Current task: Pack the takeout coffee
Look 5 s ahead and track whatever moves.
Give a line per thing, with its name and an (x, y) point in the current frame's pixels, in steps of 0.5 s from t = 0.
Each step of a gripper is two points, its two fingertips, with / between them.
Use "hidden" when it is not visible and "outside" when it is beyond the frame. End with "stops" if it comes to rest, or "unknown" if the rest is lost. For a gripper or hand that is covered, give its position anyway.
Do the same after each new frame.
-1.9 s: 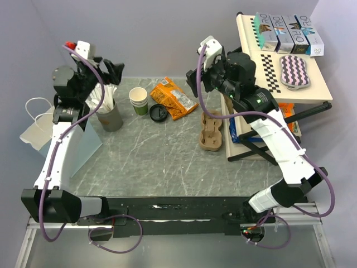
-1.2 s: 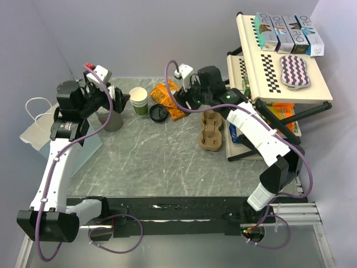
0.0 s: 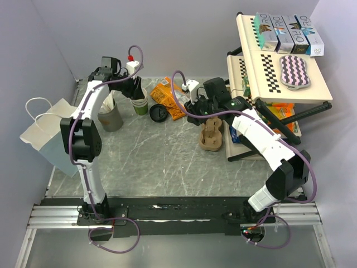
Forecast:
green paper cup: (139, 99) (139, 99) (139, 99) (138, 98) (139, 100) (135, 100) (131, 99) (128, 97) (130, 98) stops
stack of green paper cups: (139, 103) (139, 103) (139, 103) (139, 102) (140, 104) (136, 103) (132, 103) (130, 101) (132, 102) stops
robot's left gripper: (140, 94)/(145, 97) (141, 93)/(145, 96) (143, 96)/(147, 99) (143, 96)/(145, 98) (145, 98)/(145, 98) (139, 90)/(139, 90) (136, 97)/(136, 97) (134, 91)/(134, 91) (136, 90)/(136, 90) (139, 95)/(139, 95) (139, 94)/(139, 94)
robot's right gripper: (188, 120)/(192, 116) (189, 122)/(193, 117) (190, 124)/(194, 119) (190, 124)/(195, 119) (190, 124)/(195, 119) (190, 124)/(194, 119) (188, 123)/(193, 118) (161, 99)/(171, 98) (144, 96)/(153, 98) (138, 94)/(147, 97) (138, 95)/(146, 99)

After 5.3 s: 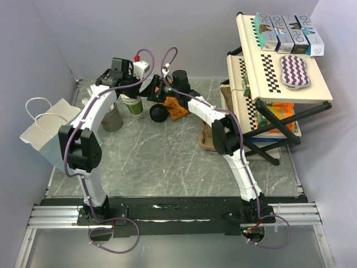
green paper cup: (132, 100) (131, 100) (131, 97) (129, 92) (139, 116) (152, 140) (158, 145) stops
robot's left gripper: (139, 94)/(139, 94) (139, 96)/(139, 96) (140, 96)/(140, 96) (136, 87)/(136, 87) (147, 113)/(147, 113) (160, 144)/(160, 144) (164, 146)/(164, 146) (163, 147)/(166, 155) (140, 104)/(152, 113) (129, 111)/(143, 116) (121, 113)/(135, 117)
robot's right gripper: (139, 95)/(146, 99) (139, 97)/(146, 101) (141, 98)/(149, 103) (141, 97)/(150, 100) (164, 80)/(175, 79) (180, 101)/(192, 98) (182, 102)/(195, 98) (183, 104)/(195, 100) (178, 98)/(184, 92) (170, 104)/(174, 100) (165, 111)/(168, 108)

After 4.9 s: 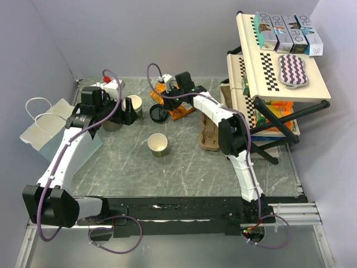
robot's left gripper: (124, 112)/(138, 116) (119, 117)/(133, 119) (116, 117)/(130, 118) (112, 117)/(126, 118) (112, 118)/(126, 119) (111, 119)/(125, 119) (111, 119)/(125, 120) (122, 114)/(133, 115) (145, 102)/(151, 109) (155, 111)/(157, 117) (156, 114)/(158, 119)
robot's right gripper: (164, 109)/(168, 105) (165, 107)/(167, 104) (162, 109)/(165, 107) (164, 110)/(166, 108) (164, 110)/(166, 109) (164, 112)/(165, 110) (165, 114)/(165, 113) (165, 113)/(167, 111) (178, 104)/(182, 101) (190, 115)/(195, 110) (190, 116)/(195, 111)

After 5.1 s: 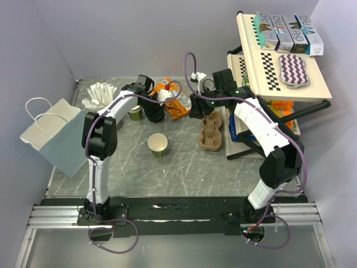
black plastic lid: (155, 113) (155, 113) (155, 113) (155, 112) (155, 107) (155, 109) (158, 124) (160, 139) (160, 142) (167, 152) (179, 175)
robot's left gripper: (157, 114)/(159, 119) (158, 115)/(160, 119) (159, 118)/(160, 121) (159, 119)/(159, 119) (159, 112)/(159, 112) (157, 101)/(157, 101) (159, 135)/(159, 135) (158, 137)/(158, 137) (151, 138)/(151, 138) (151, 138)/(150, 138) (148, 138)/(148, 139)
robot's right gripper: (190, 116)/(195, 111) (190, 116)/(195, 111) (190, 116)/(195, 111) (190, 116)/(195, 111) (190, 114)/(196, 109) (185, 114)/(191, 107) (182, 124)/(184, 113) (172, 137)/(173, 123) (166, 135)/(168, 123) (161, 136)/(163, 124) (176, 153)/(175, 139)

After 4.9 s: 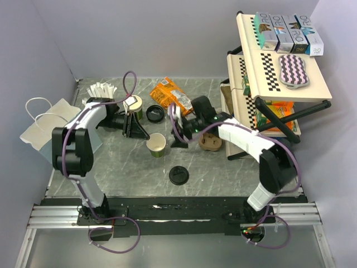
black plastic lid: (179, 175) (178, 176) (178, 176) (178, 176) (178, 176) (176, 167) (169, 148) (156, 138) stops
robot's left gripper: (150, 137)/(149, 138) (140, 120)/(147, 123) (136, 119)/(143, 122) (135, 121)/(143, 123) (135, 122)/(143, 124) (135, 122)/(143, 124) (135, 125)/(143, 127) (127, 129)/(136, 128) (127, 132)/(135, 130) stops
robot's right gripper: (170, 146)/(170, 133) (186, 174)/(178, 156) (185, 181)/(176, 166) (184, 182)/(174, 167) (183, 182)/(174, 168) (183, 178)/(175, 164) (167, 147)/(161, 129) (158, 143)/(153, 127) (159, 146)/(154, 131) stops

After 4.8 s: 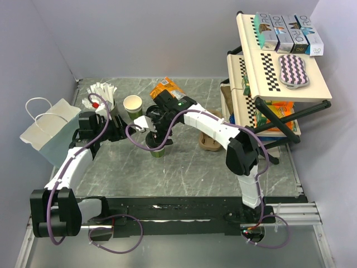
robot's left gripper: (126, 132)/(135, 130) (126, 132)/(134, 130) (126, 132)/(134, 130) (126, 132)/(134, 130) (127, 133)/(135, 131) (134, 137)/(141, 135) (140, 140)/(146, 137) (144, 139)/(149, 136) stops

